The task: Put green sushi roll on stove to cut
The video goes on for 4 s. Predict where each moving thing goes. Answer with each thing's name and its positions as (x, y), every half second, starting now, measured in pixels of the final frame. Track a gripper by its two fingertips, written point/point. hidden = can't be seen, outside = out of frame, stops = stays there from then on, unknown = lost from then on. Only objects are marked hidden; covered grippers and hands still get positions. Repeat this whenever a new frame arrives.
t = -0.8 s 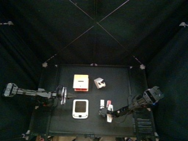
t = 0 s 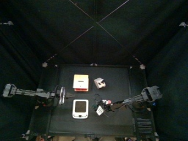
green sushi roll: (95, 107) (92, 107) (89, 106) (87, 106) (86, 106) (86, 106) (85, 106) stops
robot's right gripper: (94, 110)/(96, 106) (89, 105)/(94, 103) (86, 105)/(90, 105) (83, 106)/(88, 106) (84, 106)/(88, 106) (83, 106)/(88, 106) (83, 106)/(88, 107) (83, 107)/(88, 107) (82, 108)/(87, 109)

